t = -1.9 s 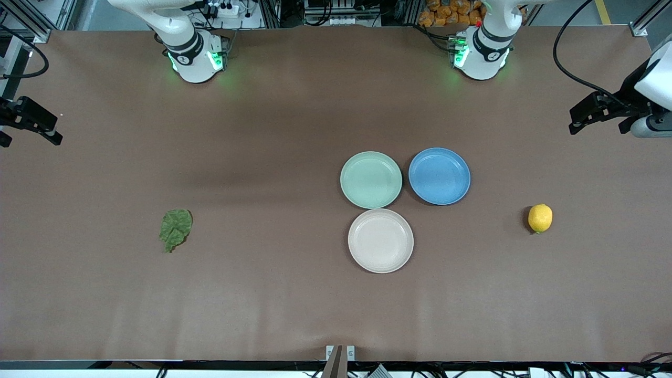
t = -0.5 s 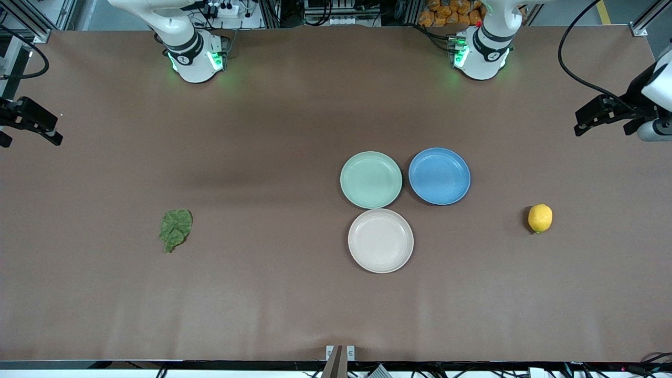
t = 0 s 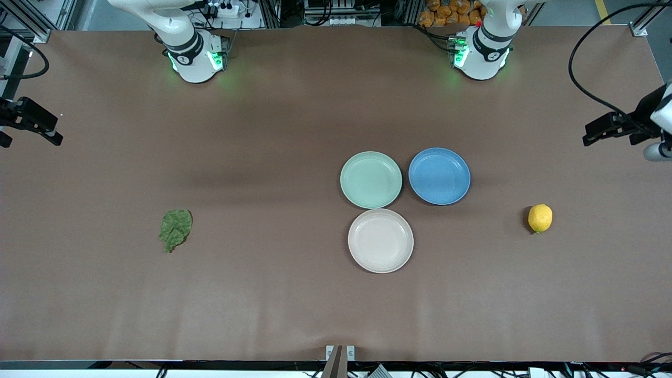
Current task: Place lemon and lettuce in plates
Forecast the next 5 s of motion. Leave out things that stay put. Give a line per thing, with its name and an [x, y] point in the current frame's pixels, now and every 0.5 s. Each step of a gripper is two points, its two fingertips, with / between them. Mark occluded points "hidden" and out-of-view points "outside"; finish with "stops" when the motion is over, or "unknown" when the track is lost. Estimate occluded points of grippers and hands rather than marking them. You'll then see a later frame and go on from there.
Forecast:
yellow lemon: [540, 218] [540, 218] [540, 218] [540, 218] [540, 218] [540, 218] [540, 220] [539, 221] [540, 224] [542, 232] [539, 238]
green lettuce leaf: [175, 229] [175, 229] [175, 229] [175, 229] [175, 229] [175, 229] [175, 229] [176, 229] [169, 231] [157, 225] [168, 219]
robot's left gripper: [585, 143]/[628, 142] [568, 162]/[607, 161] [557, 172]/[594, 172] [545, 185]/[579, 186] [538, 197]/[570, 199] [540, 207]/[572, 210] [531, 212]/[561, 216] [525, 215]/[555, 220] [530, 219]/[551, 222] [532, 230]/[553, 233] [528, 234]/[549, 237]
robot's right gripper: [12, 144]/[59, 142] [11, 146]/[58, 145] [23, 164]/[68, 162] [51, 192]/[90, 192] [86, 218]/[120, 218] [117, 234]/[148, 234] [146, 231]/[173, 233] [164, 236]/[184, 238] [172, 239]/[174, 239] [160, 231]/[162, 231] [168, 224]/[169, 225]

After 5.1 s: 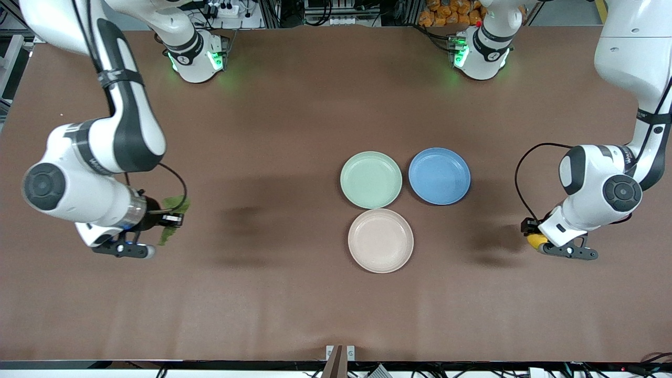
yellow lemon: [539, 239] [534, 242] [530, 245] [520, 245] [510, 245] [494, 244] [462, 241] [423, 232] [391, 226] stops
green lettuce leaf: [171, 218] [234, 201] [296, 184] [324, 181] [353, 178] [372, 176] stops
robot's left gripper: [526, 234]/[547, 237] [521, 239]/[542, 240] [517, 240]/[538, 241] [515, 241]/[536, 241] [509, 241]/[530, 241] [480, 241]/[500, 239] [449, 239]/[468, 234] [413, 231]/[432, 225] [379, 227]/[396, 220] [387, 239]/[412, 227] [440, 263]/[464, 247]
robot's right gripper: [176, 223]/[177, 223] [230, 209]/[232, 209] [297, 191]/[298, 191] [358, 173]/[359, 173] [366, 168]/[371, 170] [357, 169]/[380, 178] [300, 156]/[331, 171] [201, 147]/[237, 159] [110, 140]/[149, 149] [32, 130]/[75, 131] [14, 126]/[57, 125]

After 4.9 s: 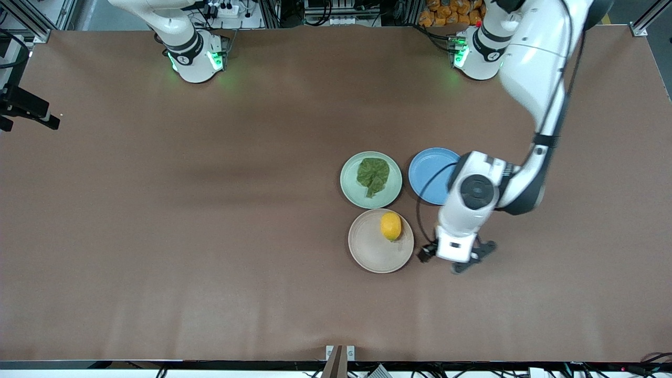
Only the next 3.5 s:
robot's left gripper: [425, 259]/[449, 243] [473, 247]/[498, 231] [484, 200]/[512, 189] [512, 190]/[542, 180] [536, 178]/[574, 172] [554, 143]/[598, 142] [556, 126]/[601, 127] [561, 124]/[607, 125]
robot's right gripper: [14, 127]/[57, 125] [13, 126]/[57, 124] [10, 125]/[55, 122] outside/[41, 112] stops

